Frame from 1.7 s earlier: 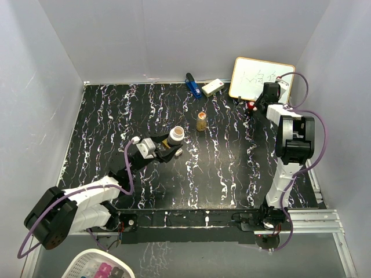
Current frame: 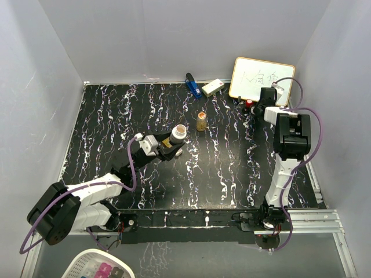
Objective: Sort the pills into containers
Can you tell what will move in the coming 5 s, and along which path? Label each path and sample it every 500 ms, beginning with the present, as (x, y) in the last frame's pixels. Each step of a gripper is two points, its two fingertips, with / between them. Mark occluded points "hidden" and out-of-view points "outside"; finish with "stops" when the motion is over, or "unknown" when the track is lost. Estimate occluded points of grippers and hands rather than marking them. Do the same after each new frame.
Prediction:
white pill bottle: (177, 135) (175, 136) (172, 138) (171, 139) (171, 140) (171, 140) (170, 140) (170, 141) (168, 142) stops
white bottle cap: (255, 110) (241, 123) (225, 135) hidden hidden hidden hidden hidden hidden hidden (168, 127)
robot's left gripper: (177, 132)/(184, 141) (175, 134)/(182, 143) (173, 135)/(180, 144) (170, 137)/(177, 146) (171, 137)/(178, 146) (170, 137)/(177, 146) (170, 137)/(177, 146) (170, 138)/(177, 147) (169, 139)/(176, 148) (165, 140)/(172, 148) (165, 140)/(173, 149)
robot's right gripper: (259, 111)/(260, 112) (257, 112)/(258, 113) (228, 134)/(230, 134) (211, 144)/(220, 144) (211, 145)/(225, 144) (208, 148)/(222, 147) (210, 145)/(216, 145) (209, 143)/(217, 142) (196, 121)/(203, 121) (201, 123)/(201, 130) (200, 110)/(205, 110)

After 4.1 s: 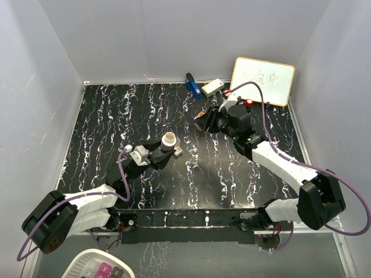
white pill bottle: (168, 142) (166, 143) (166, 143) (158, 139) stops
white bottle cap: hidden (172, 134) (167, 124) (166, 122) (166, 122) (166, 122) (166, 122) (166, 122) (167, 122) hidden hidden
robot's left gripper: (168, 139)/(175, 148) (165, 140)/(173, 149) (165, 140)/(173, 149) (158, 134)/(166, 142) stops
robot's right gripper: (196, 120)/(202, 120) (201, 125)/(200, 134) (201, 109)/(209, 109) (195, 116)/(200, 116) (177, 107)/(184, 105) (176, 116)/(183, 114) (169, 119)/(175, 117) (168, 119)/(173, 117) (170, 120)/(172, 120) (185, 116)/(186, 115) (195, 100)/(195, 100)

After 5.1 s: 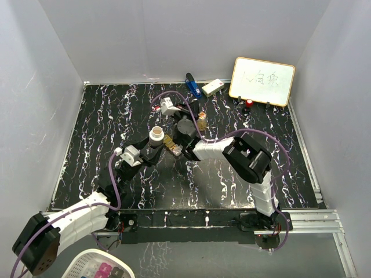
white pill bottle: (156, 137) (156, 138) (158, 138) (159, 139) (159, 140) (159, 140) (162, 141) (164, 143) (166, 145) stops
robot's left gripper: (155, 134)/(164, 141) (155, 135)/(164, 142) (158, 135)/(166, 143) (159, 136)/(167, 144) (159, 136)/(167, 144) (159, 136)/(167, 144) (162, 139)/(170, 147) (164, 140)/(171, 149) (166, 142)/(173, 151) stops
robot's right gripper: (197, 100)/(198, 99) (218, 107)/(219, 107) (222, 133)/(223, 132) (231, 148)/(232, 147) (224, 150)/(234, 147) (219, 138)/(227, 137) (231, 141)/(236, 141) (234, 148)/(238, 149) (232, 153)/(237, 154) (228, 153)/(241, 158) (228, 155)/(241, 159)

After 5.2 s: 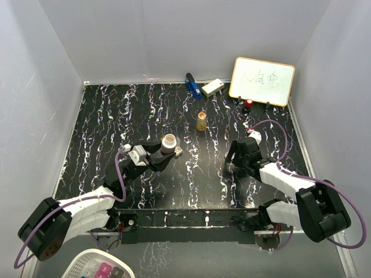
white pill bottle: (168, 145) (167, 144) (167, 143) (166, 143) (166, 142) (166, 142) (166, 142) (166, 142) (165, 142) (165, 141) (160, 139)
white bottle cap: hidden hidden hidden (204, 154) (204, 154) hidden hidden hidden hidden (166, 195) (166, 197)
robot's right gripper: (227, 156)/(241, 161) (221, 153)/(235, 156) (223, 155)/(230, 156) (211, 143)/(221, 144) (198, 136)/(210, 136) (209, 147)/(215, 148) (203, 157)/(215, 157) (199, 155)/(212, 155) (201, 153)/(206, 152) (203, 145)/(205, 145) (202, 144)/(206, 143)

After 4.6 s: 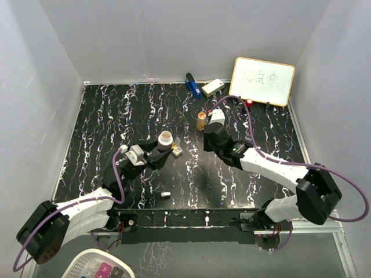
white pill bottle: (165, 141) (159, 139) (153, 137) (148, 137) (143, 140) (137, 143) stops
robot's left gripper: (165, 139)/(172, 147) (164, 139)/(172, 147) (159, 137)/(167, 144) (147, 137)/(157, 143) (144, 141)/(153, 148) (137, 141)/(146, 146) stops
robot's right gripper: (204, 140)/(206, 140) (201, 148)/(205, 147) (191, 168)/(199, 164) (180, 184)/(188, 176) (173, 196)/(180, 183) (173, 204)/(179, 189) (167, 206)/(173, 191) (163, 207)/(167, 194) (159, 204)/(163, 193) (161, 204)/(166, 192) (163, 203)/(168, 193)

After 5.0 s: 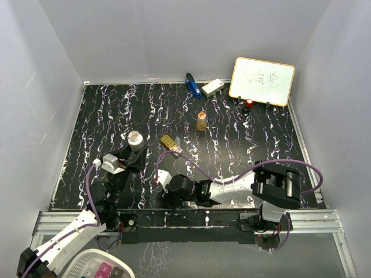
white pill bottle: (137, 142) (136, 142) (136, 142) (156, 148) (170, 152) (173, 151) (176, 151) stops
robot's left gripper: (136, 141)/(146, 145) (136, 141)/(146, 145) (136, 140)/(146, 144) (153, 146)/(162, 153) (176, 148)/(181, 158) (181, 147)/(184, 157) (182, 147)/(185, 158) (181, 147)/(185, 157) (181, 147)/(184, 157) (180, 149)/(183, 159) (180, 145)/(184, 155)
robot's right gripper: (163, 203)/(168, 193) (162, 200)/(166, 193) (168, 195)/(173, 188) (177, 153)/(184, 148) (181, 133)/(189, 127) (182, 139)/(189, 131) (177, 144)/(183, 137) (174, 145)/(181, 138) (169, 144)/(175, 137) (170, 147)/(176, 140) (170, 142)/(177, 135)

